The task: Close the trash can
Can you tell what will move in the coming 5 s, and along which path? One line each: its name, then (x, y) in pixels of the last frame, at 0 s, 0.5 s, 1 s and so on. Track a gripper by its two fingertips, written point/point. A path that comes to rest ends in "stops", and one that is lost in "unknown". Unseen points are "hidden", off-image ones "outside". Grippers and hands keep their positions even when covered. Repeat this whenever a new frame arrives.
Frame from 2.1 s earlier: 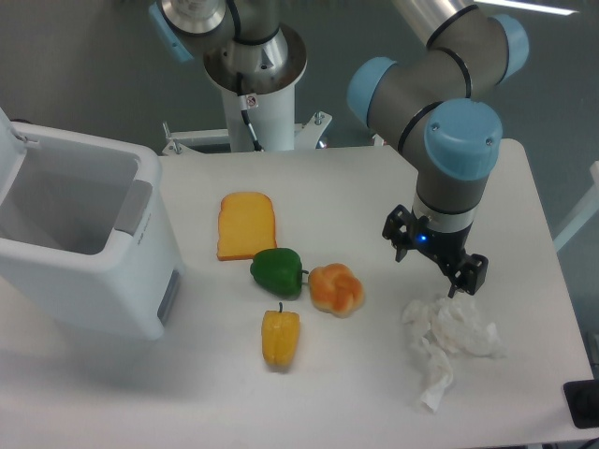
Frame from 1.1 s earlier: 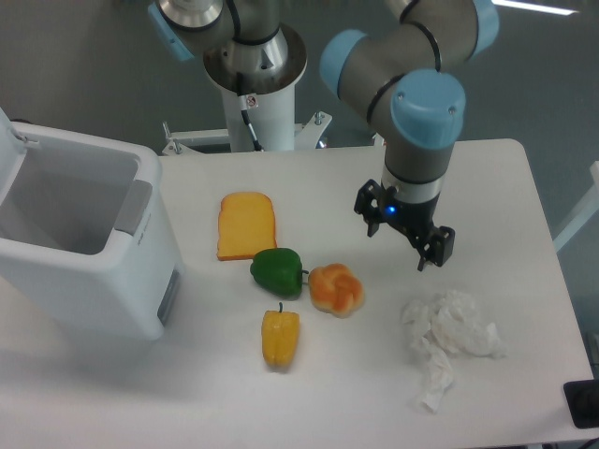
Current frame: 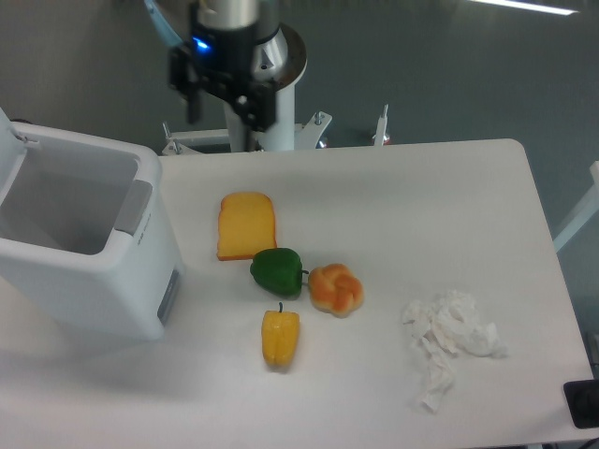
white trash can lid: (5, 154) (5, 154) (5, 154) (5, 154) (5, 154) (4, 150) (5, 126) (24, 154) (44, 181) (52, 191) (52, 193)
gripper: (246, 145)/(194, 119) (147, 120)/(97, 90) (87, 109)/(38, 75) (23, 117)/outside (2, 113)/outside (16, 121)/outside (68, 136)/(3, 107) (122, 177)/(57, 154) (148, 192)/(85, 172) (155, 205)/(93, 185) (165, 210)/(102, 191)

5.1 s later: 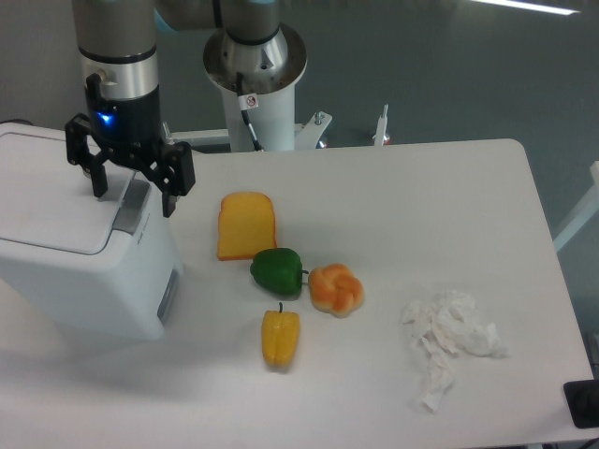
white trash can lid: (52, 193) (52, 193) (52, 193) (52, 191) (50, 188) (47, 184) (30, 172) (3, 154) stops
gripper: (166, 213)/(103, 195) (178, 217)/(115, 200) (188, 225)/(123, 209) (186, 219)/(120, 203) (181, 212)/(115, 196) (177, 202)/(110, 186) (178, 204)/(111, 189) (197, 207)/(131, 197) (179, 189)/(108, 179) (25, 100)/outside outside

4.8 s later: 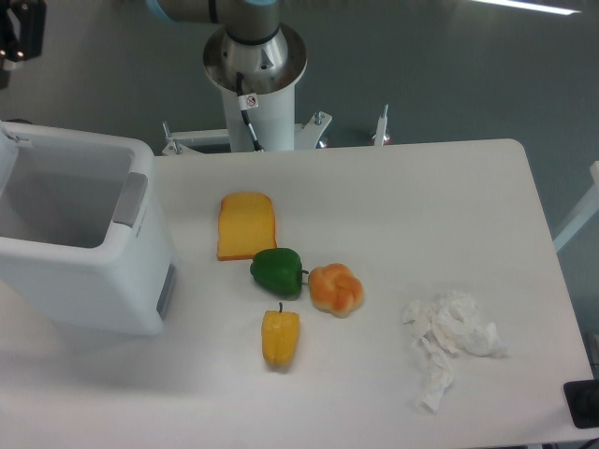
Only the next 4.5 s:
white trash can lid: (3, 154) (3, 154) (3, 154) (3, 133) (17, 159) (35, 178) (46, 185) (51, 188) stops
gripper: outside outside outside (55, 124)/outside (112, 166)/(34, 154) (137, 188)/(65, 177) (163, 198)/(94, 188) (172, 207)/(105, 199) (181, 200)/(110, 193) (362, 239)/(295, 232)

